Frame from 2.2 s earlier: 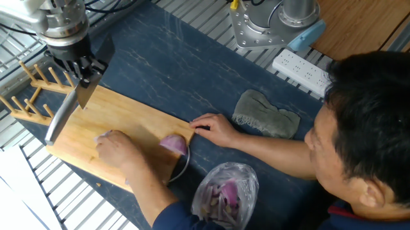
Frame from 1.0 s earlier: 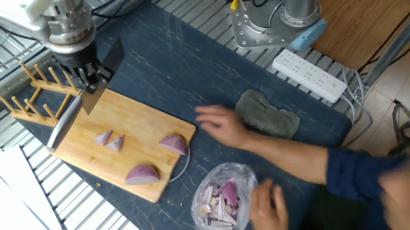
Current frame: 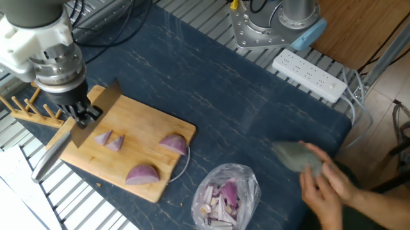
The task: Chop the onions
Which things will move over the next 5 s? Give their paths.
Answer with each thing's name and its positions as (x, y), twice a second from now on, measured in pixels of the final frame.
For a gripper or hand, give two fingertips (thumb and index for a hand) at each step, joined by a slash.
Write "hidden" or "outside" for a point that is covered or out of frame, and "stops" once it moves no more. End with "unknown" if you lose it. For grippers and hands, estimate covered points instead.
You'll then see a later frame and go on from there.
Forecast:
steel cleaver: (82, 127) (86, 127) (89, 128) (89, 130) (89, 131) (89, 132) (89, 133) (89, 135) (90, 136) (90, 131) (96, 131)
grey-green cloth: (298, 158) (291, 140) (284, 122) (272, 117) (265, 114) stops
hand on the left: (318, 175)/(307, 166) (298, 184)/(286, 178) (277, 193)/(265, 190) (204, 191)/(186, 195) (161, 189)/(138, 198) stops
hand on the right: (322, 166)/(301, 143) (306, 140)/(292, 120) (290, 114)/(283, 98) (232, 129)/(224, 113) (197, 138)/(189, 122) stops
gripper: (83, 122)/(82, 122) (90, 125)/(90, 125) (90, 126)/(89, 126) (88, 128)/(87, 127) (89, 130)/(88, 129) (89, 131)/(89, 131) (90, 132)/(89, 131) (90, 133)/(90, 132) (88, 136)/(88, 136) (90, 128)/(89, 128) (99, 127)/(98, 127)

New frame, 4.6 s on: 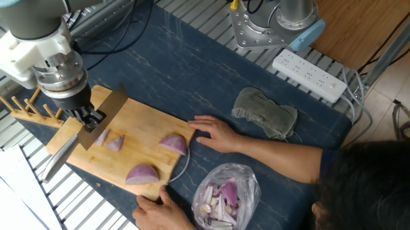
steel cleaver: (90, 130) (97, 131) (98, 136) (96, 141) (97, 144) (98, 146) (98, 146) (98, 148) (98, 149) (98, 150) (91, 152)
small red onion wedge: (116, 144) (116, 144) (116, 144) (116, 144) (116, 144) (116, 144) (116, 144) (115, 144) (114, 145) (113, 145) (108, 149)
gripper: (90, 128)/(89, 128) (99, 127)/(98, 127) (98, 132)/(98, 132) (96, 137)/(96, 136) (97, 140)/(97, 140) (98, 143)/(97, 142) (98, 144)/(98, 143) (98, 144)/(97, 144) (97, 146)/(97, 146) (94, 150)/(94, 150) (92, 151)/(91, 150)

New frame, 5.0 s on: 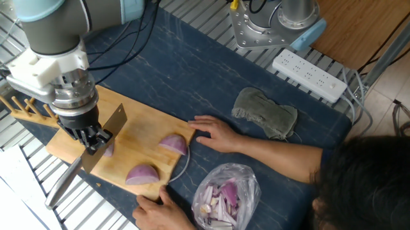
steel cleaver: (91, 152) (96, 144) (93, 126) (90, 119) (90, 118) (90, 117) (91, 123) (90, 131) (89, 139) (92, 143) (91, 146)
gripper: (92, 150)/(91, 150) (96, 139)/(96, 139) (97, 123)/(96, 123) (92, 114)/(92, 113) (92, 111)/(91, 111) (92, 110)/(92, 110) (93, 112)/(93, 112) (93, 126)/(92, 126) (91, 136)/(90, 136) (92, 140)/(92, 140) (91, 143)/(91, 143)

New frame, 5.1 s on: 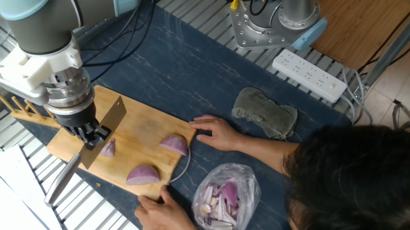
gripper: (91, 144)/(91, 144) (90, 146)/(89, 146) (90, 147)/(90, 147) (90, 148)/(90, 148) (90, 146)/(90, 146) (92, 143)/(91, 142) (96, 139)/(96, 139) stops

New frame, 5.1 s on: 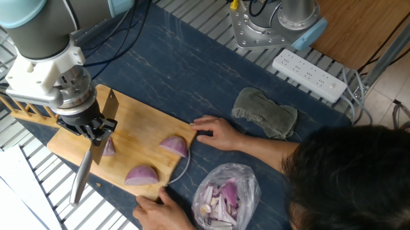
steel cleaver: (97, 144) (96, 144) (95, 144) (95, 144) (95, 145) (95, 146) (94, 150) (95, 152) (96, 149) (98, 139) (99, 133)
gripper: (97, 141)/(97, 140) (97, 141)/(97, 141) (96, 141)/(95, 141) (96, 141)/(96, 141) (97, 142)/(96, 142) (96, 143)/(95, 143) (95, 146)/(94, 146) (94, 150)/(94, 150) (95, 150)/(95, 149) (101, 133)/(101, 133) (101, 128)/(101, 128)

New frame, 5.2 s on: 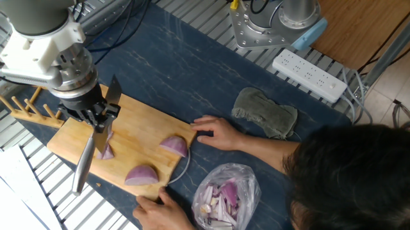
steel cleaver: (98, 132) (96, 133) (96, 138) (94, 135) (91, 129) (88, 126) (86, 121) (84, 117) (84, 115) (83, 113) (82, 111)
hand on the left: (161, 188)/(138, 197) (161, 188)/(138, 197) (162, 176)/(148, 178) (141, 144)/(130, 144) (118, 120)/(107, 123) (109, 135)/(93, 132) (103, 137)/(84, 126) (103, 127)/(84, 115) (104, 122)/(85, 111) (117, 141)/(102, 138) (130, 159)/(117, 165)
gripper: (101, 127)/(100, 127) (99, 127)/(99, 127) (98, 133)/(97, 132) (97, 134)/(97, 134) (94, 123)/(94, 123) (92, 120)/(91, 120) (90, 113)/(90, 113) (88, 109)/(87, 109) (86, 106)/(86, 106) (86, 105)/(86, 105) (83, 101)/(83, 101)

